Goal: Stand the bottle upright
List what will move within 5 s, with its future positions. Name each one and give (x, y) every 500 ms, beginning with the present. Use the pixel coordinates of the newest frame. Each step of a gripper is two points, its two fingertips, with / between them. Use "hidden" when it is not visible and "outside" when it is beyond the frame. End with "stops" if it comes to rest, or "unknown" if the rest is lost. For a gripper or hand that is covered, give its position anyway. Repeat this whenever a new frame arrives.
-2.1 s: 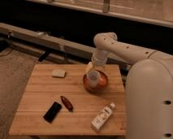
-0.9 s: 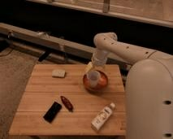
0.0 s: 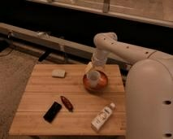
robot's right gripper: (87, 75)/(102, 72) (87, 75)/(102, 72) (87, 75)/(102, 72) (93, 81)/(109, 78) (100, 94)/(117, 90) (98, 101)/(116, 99) (99, 106)/(117, 106) (98, 109)/(117, 109) (98, 109)/(117, 109) (94, 115)/(112, 114) (95, 114)/(113, 112)

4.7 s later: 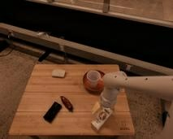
white-labeled plastic bottle: (103, 117) (103, 117) (103, 117) (103, 117) (103, 117) (103, 117) (103, 118) (102, 118) (102, 120) (104, 121) (104, 121)
robot's right gripper: (93, 116)/(112, 115) (96, 112)/(114, 111) (97, 114)/(115, 113) (99, 115)/(117, 116) (94, 113)/(113, 116) (93, 114)/(112, 117) (95, 114)/(113, 118) (93, 113)/(111, 118) (94, 114)/(112, 120) (93, 113)/(111, 119) (92, 113)/(110, 118)

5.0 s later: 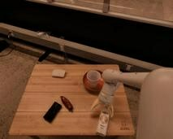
white-labeled plastic bottle: (104, 121) (103, 121) (103, 121) (103, 121) (105, 116) (106, 111) (104, 107) (102, 104) (101, 103) (100, 104) (99, 104)
robot's right gripper: (92, 113)/(110, 118) (93, 114)/(112, 118) (94, 115)/(112, 118) (99, 117)/(107, 118) (105, 113)/(106, 113) (106, 107)/(108, 107) (104, 102)/(106, 102) (102, 98)/(103, 98) (100, 97)/(101, 97) (98, 98)/(99, 98) (98, 98)/(98, 98)

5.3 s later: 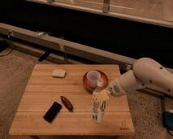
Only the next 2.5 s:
white-labeled plastic bottle: (99, 104) (99, 104) (99, 104) (96, 103) (87, 104) (89, 99)
brown boat-shaped object: (67, 104) (67, 104) (67, 104) (66, 100) (63, 92) (63, 92)
robot's right gripper: (98, 98)/(98, 98) (95, 101)/(100, 96) (92, 103)/(104, 93) (93, 100)/(99, 93) (93, 97)/(95, 95) (91, 99)/(96, 93)

